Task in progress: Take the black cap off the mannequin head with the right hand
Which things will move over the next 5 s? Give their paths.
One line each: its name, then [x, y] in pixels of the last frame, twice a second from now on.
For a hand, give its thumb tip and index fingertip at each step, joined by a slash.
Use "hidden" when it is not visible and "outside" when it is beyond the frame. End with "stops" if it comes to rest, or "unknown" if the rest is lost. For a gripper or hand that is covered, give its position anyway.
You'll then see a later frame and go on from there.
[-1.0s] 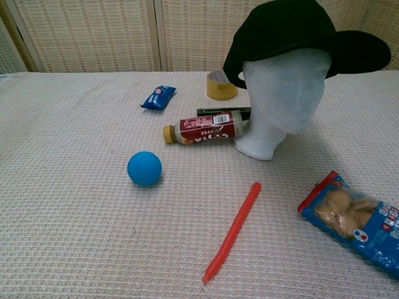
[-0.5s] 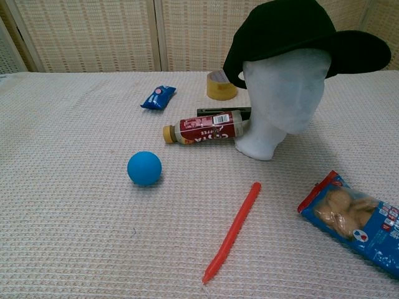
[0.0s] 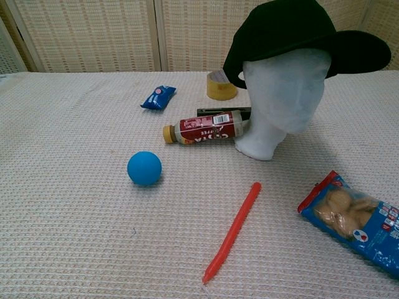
black baseball cap: [302, 37] [302, 37] [302, 37] [298, 34] [301, 26] [291, 12] [315, 13] [352, 41] [370, 96] [363, 122] [368, 138]
black robot hand: outside [390, 73]/[383, 35] [378, 66]/[369, 34] [365, 54]/[357, 21] [376, 19]/[360, 3] outside outside outside outside [374, 77]/[368, 68] outside

